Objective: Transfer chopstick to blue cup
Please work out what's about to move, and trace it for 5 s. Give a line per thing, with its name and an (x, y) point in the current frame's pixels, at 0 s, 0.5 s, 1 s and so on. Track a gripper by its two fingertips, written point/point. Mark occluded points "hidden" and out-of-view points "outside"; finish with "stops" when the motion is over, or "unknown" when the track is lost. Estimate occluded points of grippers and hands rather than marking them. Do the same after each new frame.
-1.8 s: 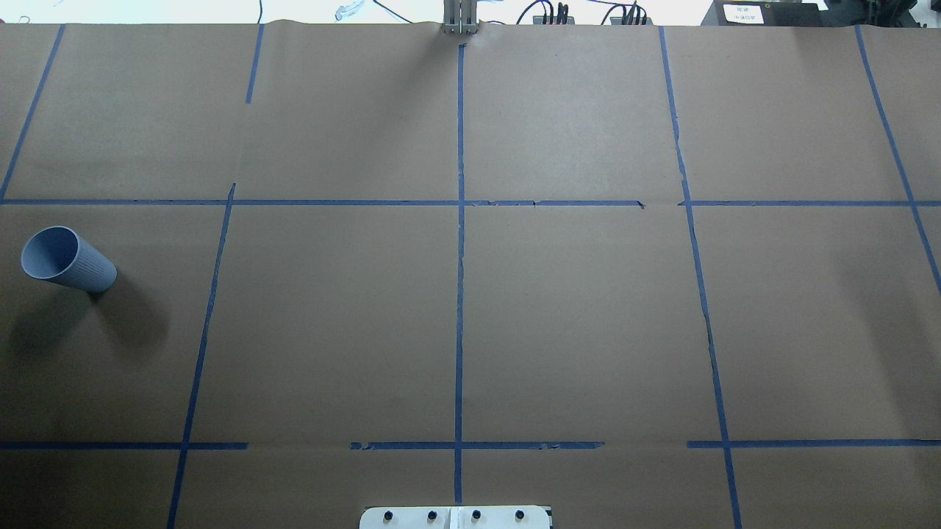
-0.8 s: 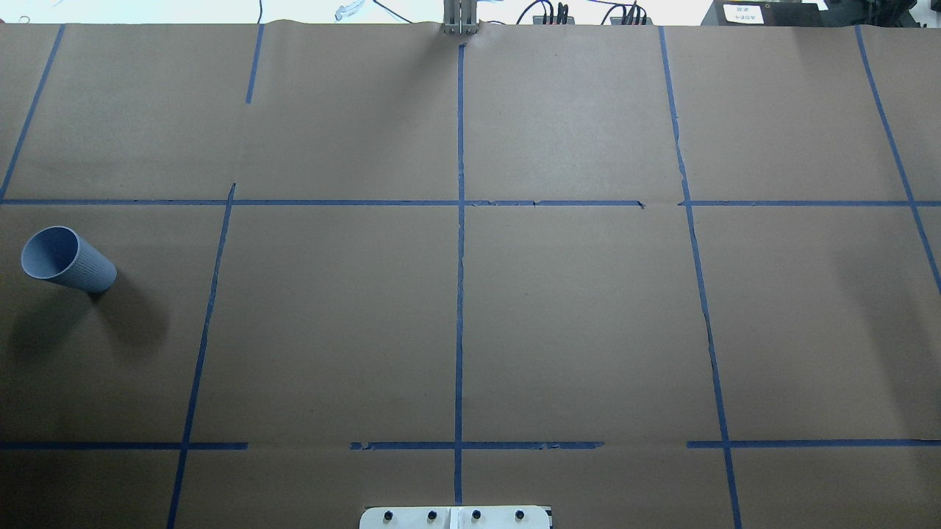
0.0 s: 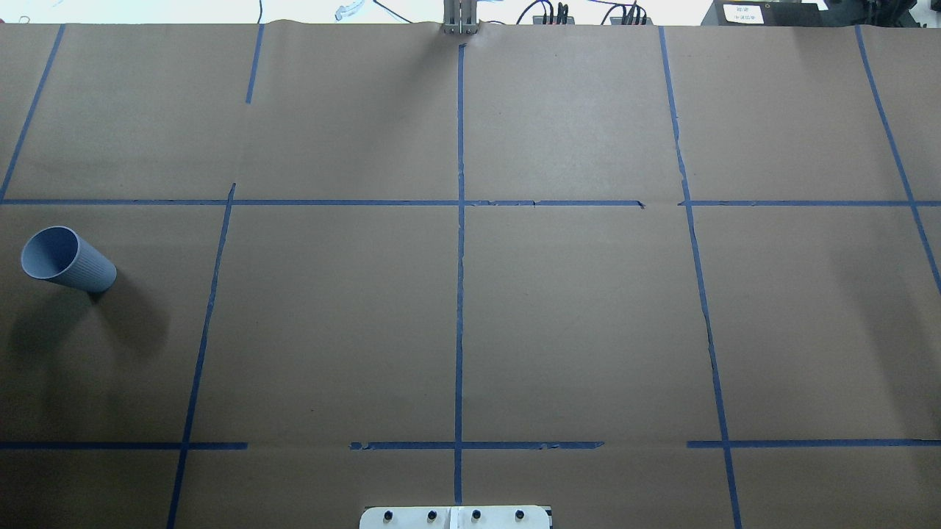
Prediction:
blue cup: (68, 259) (68, 259) (68, 259) (77, 253) (184, 226) (359, 245) (426, 260) (442, 266) (457, 273) stops
robot's left gripper: outside outside/(20, 249) (0, 257)/(53, 258) (30, 261)/(49, 261) (138, 224)/(140, 223) (352, 256)/(355, 256) (427, 263)/(429, 262) (432, 274)/(435, 274) (428, 276)/(448, 275) (388, 261)/(444, 255) (356, 265)/(414, 258)

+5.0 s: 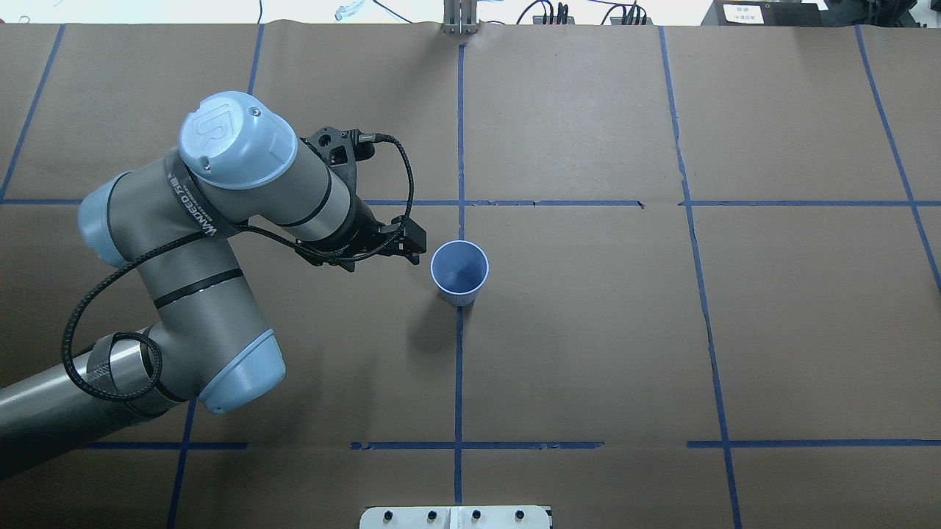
robot's left gripper: (355, 265)/(414, 258) (354, 265)/(413, 258) (353, 264)/(412, 257) (352, 263)/(411, 256) (352, 263)/(411, 255) (352, 263)/(411, 255) (352, 262)/(411, 255) (352, 262)/(411, 255) (347, 265)/(405, 258) (347, 264)/(406, 257) (335, 254)/(394, 246)
robot's right gripper: outside outside outside outside outside outside outside outside outside outside (932, 16)/(936, 16)

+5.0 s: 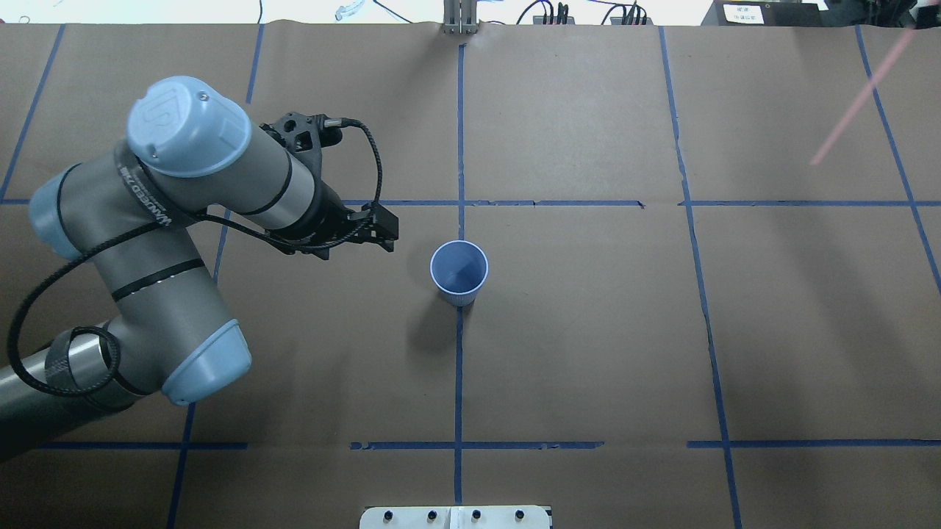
pink chopstick: (873, 81) (625, 112) (503, 173) (480, 198) (475, 212) (470, 226) (466, 238) stops
robot's left gripper: (331, 253)/(389, 245) (268, 229)/(326, 226) (245, 218)/(302, 216) (244, 219)/(301, 217) (245, 219)/(302, 217) (237, 216)/(295, 214) (162, 218)/(217, 226) outside/(48, 210) outside outside outside
robot's right gripper: (909, 17)/(912, 16) (635, 60)/(639, 60) (500, 143)/(504, 143) (485, 164)/(490, 163) (478, 187)/(485, 186) (462, 193)/(518, 185) (559, 175)/(619, 168) (784, 129)/(840, 116) outside outside outside

